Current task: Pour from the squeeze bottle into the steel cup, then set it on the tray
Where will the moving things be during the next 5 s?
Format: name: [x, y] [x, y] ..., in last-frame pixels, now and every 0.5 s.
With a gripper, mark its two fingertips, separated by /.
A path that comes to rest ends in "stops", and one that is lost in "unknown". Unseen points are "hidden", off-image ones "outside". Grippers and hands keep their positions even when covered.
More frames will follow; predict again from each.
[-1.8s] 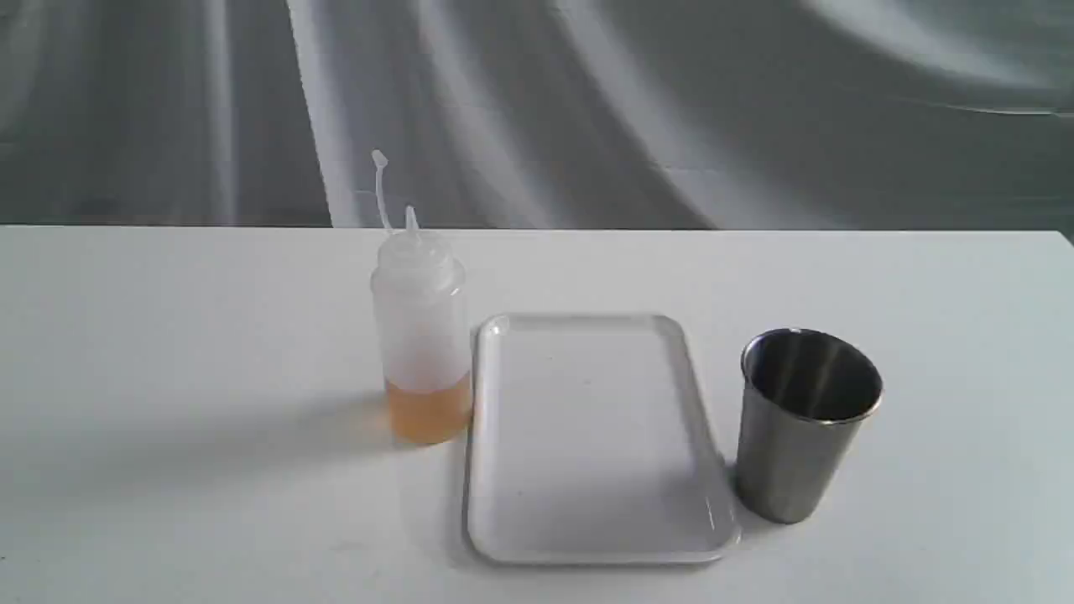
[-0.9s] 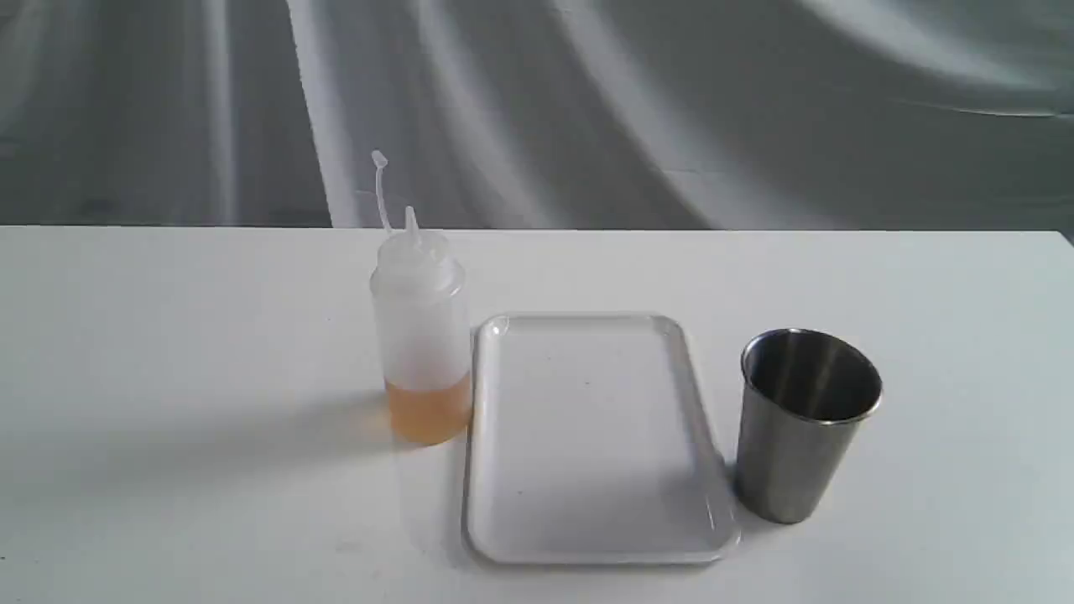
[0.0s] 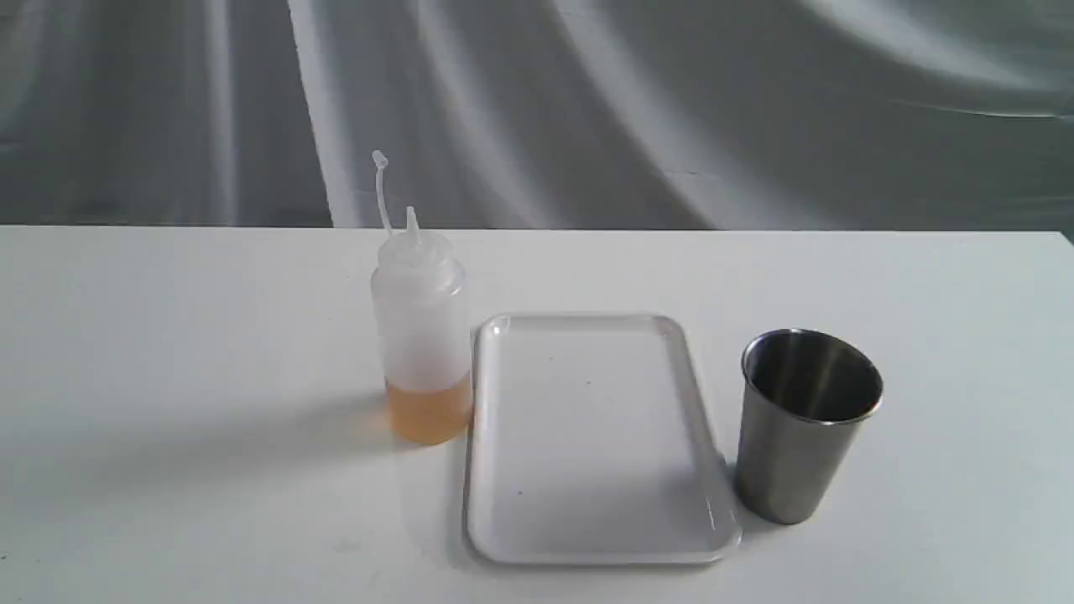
robot's right gripper: outside outside outside outside outside outside outside [592, 234]/[592, 234] [507, 378]/[563, 343] [410, 397]/[541, 316] [365, 401]/[487, 328]

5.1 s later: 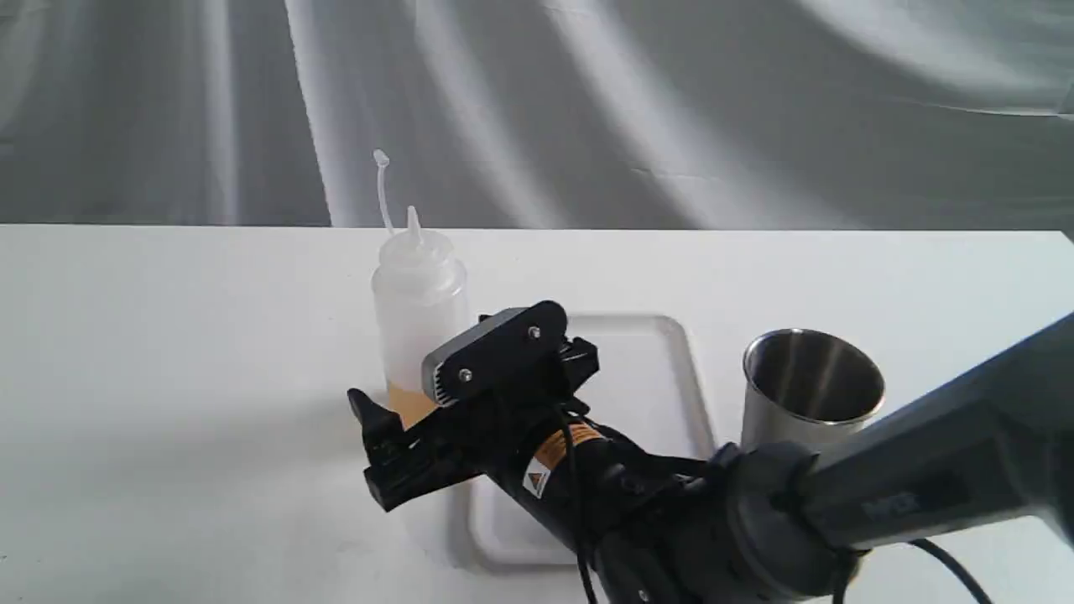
translucent squeeze bottle with amber liquid: [421, 337] [421, 337] [421, 337] [421, 337] [422, 336] [423, 331] [413, 235] [414, 72] [621, 57] [880, 82] hidden
robot's right gripper: [359, 402]/[479, 331] [384, 367]/[501, 315] [363, 361]/[476, 310] [356, 379]/[466, 328] [368, 368]/[476, 319] [377, 353]/[448, 320] [363, 298]/[438, 266] [332, 73]/[429, 34] outside outside [936, 193]/[1064, 138]

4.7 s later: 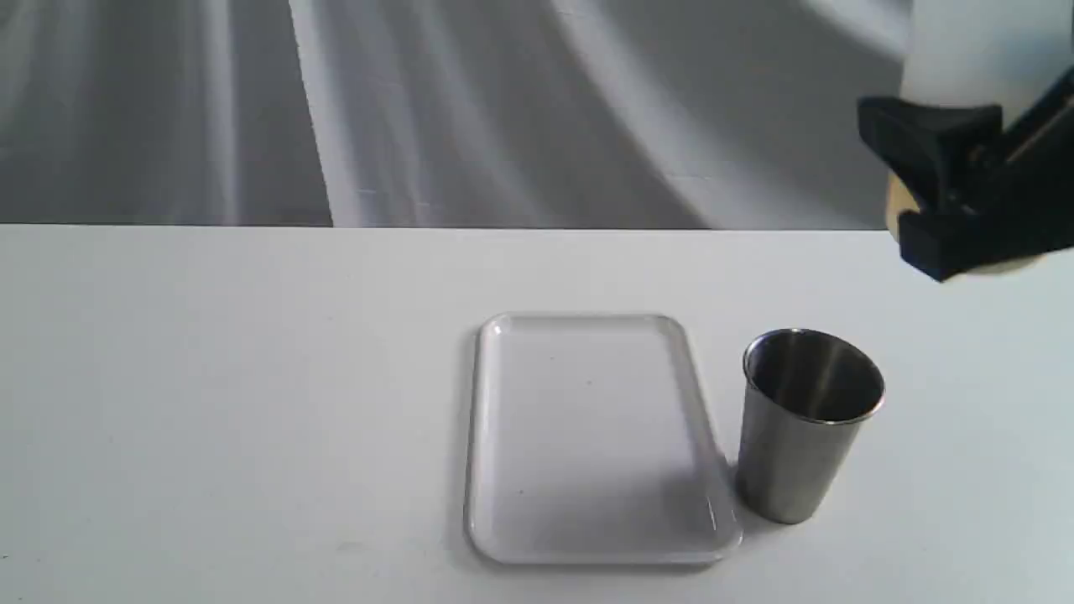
translucent squeeze bottle with amber liquid: [983, 92] hidden hidden hidden [1067, 319] [1057, 313] [1042, 323] [1030, 316] [997, 319] [990, 329] [984, 318]
robot's right gripper: [872, 95]/[1003, 31] [983, 230]/outside outside outside outside outside outside outside outside outside outside

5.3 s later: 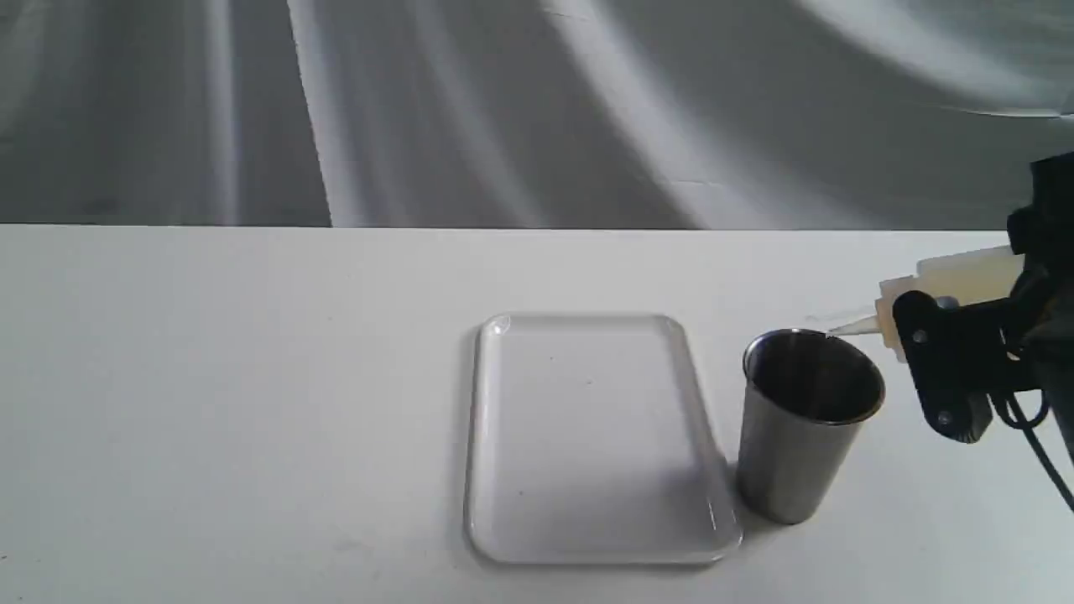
translucent squeeze bottle with amber liquid: [980, 299] [977, 304] [979, 305] [982, 307] [985, 309] [1019, 251] [1052, 194] [1072, 149] [1050, 129] [994, 114] [934, 97]
robot's right gripper: outside/[1071, 223] outside/[1062, 225] outside/[1063, 224] outside/[1063, 241] outside [1058, 373]/outside [1054, 365]/outside outside [976, 127]/outside [942, 105]/[1072, 100] [822, 101]/[943, 61]

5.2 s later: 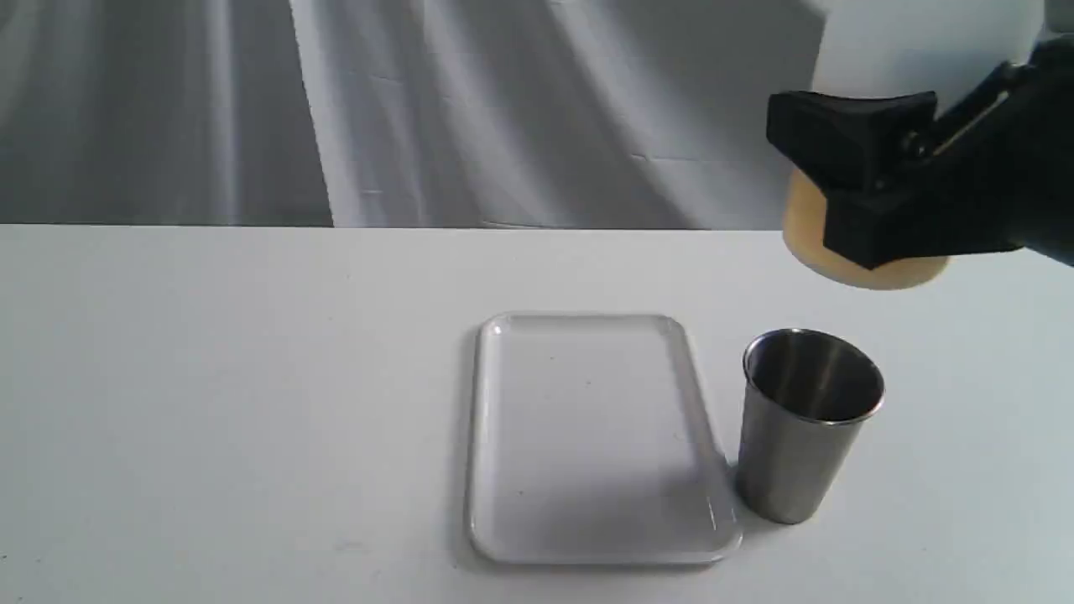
translucent squeeze bottle with amber liquid: [906, 87] [752, 97] [632, 185] [590, 260] [571, 288] [556, 317] [547, 334] [547, 335] [545, 348] [543, 357] [544, 363]
robot's right gripper: [783, 98]/[900, 57] [630, 127]/[735, 82] [532, 230]/[632, 190] [510, 294]/[606, 264] [501, 304]/[594, 289] [520, 330]/[610, 328] [512, 359]/[598, 341] [496, 346]/[581, 332] [500, 350]/[585, 338] [500, 359]/[585, 347] [499, 364]/[583, 355]

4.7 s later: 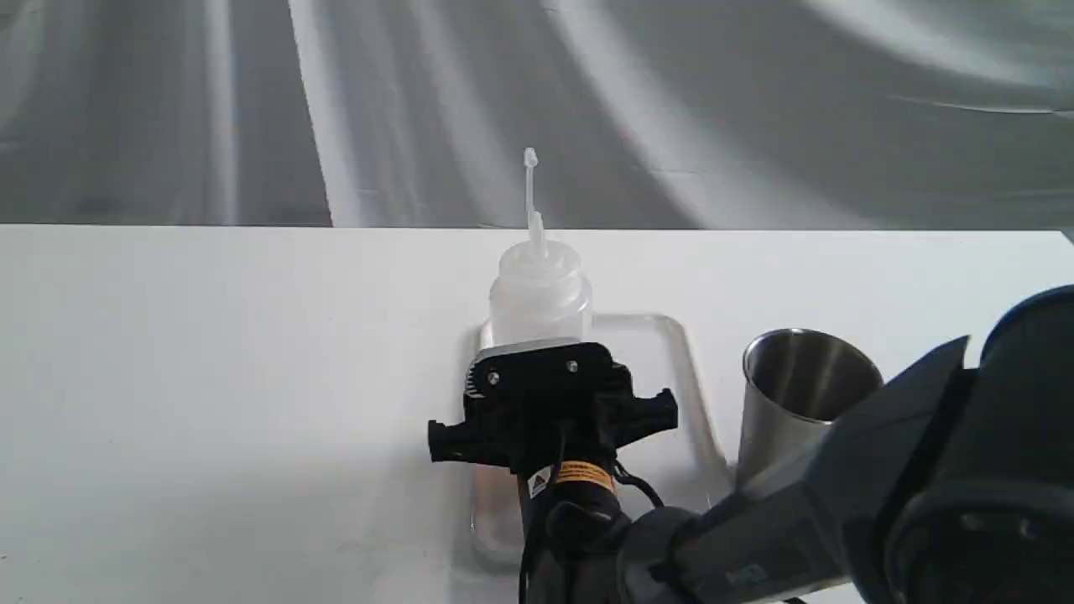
translucent squeeze bottle with amber liquid: [542, 357] [546, 367] [547, 372] stops
robot's right gripper: [499, 361]/[583, 349] [499, 369]/[583, 360] [501, 375]/[585, 365] [510, 375]/[594, 367] [486, 379]/[611, 364] [481, 382]/[609, 366] [478, 351]/[611, 328] [466, 279]/[615, 249] [458, 94]/[651, 57] outside outside

